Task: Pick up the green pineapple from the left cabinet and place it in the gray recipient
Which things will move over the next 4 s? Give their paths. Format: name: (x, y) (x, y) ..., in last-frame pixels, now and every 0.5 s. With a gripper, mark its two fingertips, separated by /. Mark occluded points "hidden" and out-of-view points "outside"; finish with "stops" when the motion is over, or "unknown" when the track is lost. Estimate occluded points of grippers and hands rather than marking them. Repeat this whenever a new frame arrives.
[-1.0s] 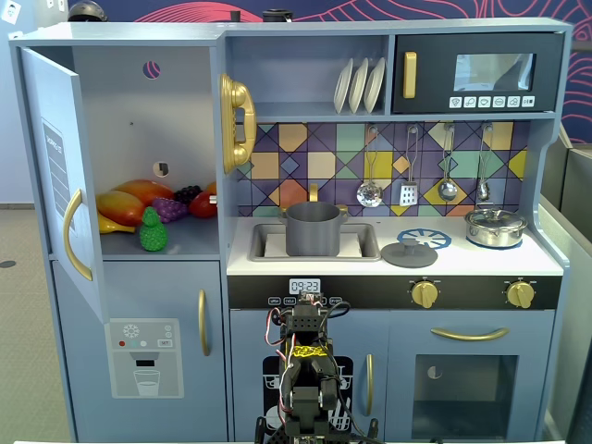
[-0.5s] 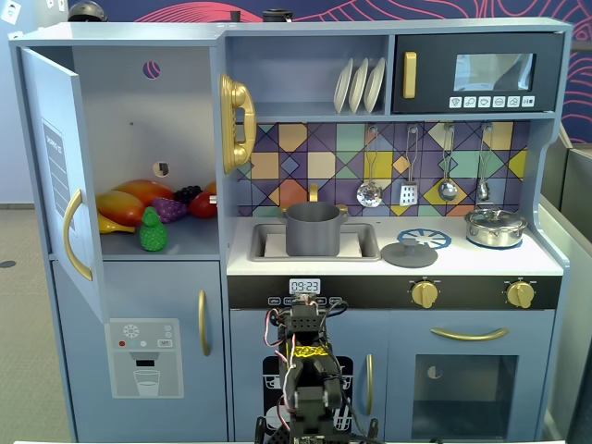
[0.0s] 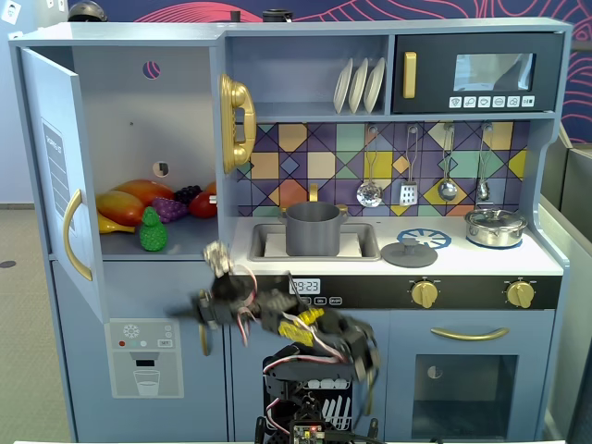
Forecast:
green toy pineapple: (153, 230) (153, 230) (147, 219) (141, 207) (199, 175) (302, 152) hidden hidden hidden
black robot gripper: (166, 314)/(171, 313) (142, 253)/(163, 243) (131, 234)/(157, 226) (119, 216)/(151, 209) (182, 188)/(212, 177) (288, 154)/(315, 154) (295, 190)/(327, 191) (297, 233)/(314, 233) (303, 315)/(310, 315)

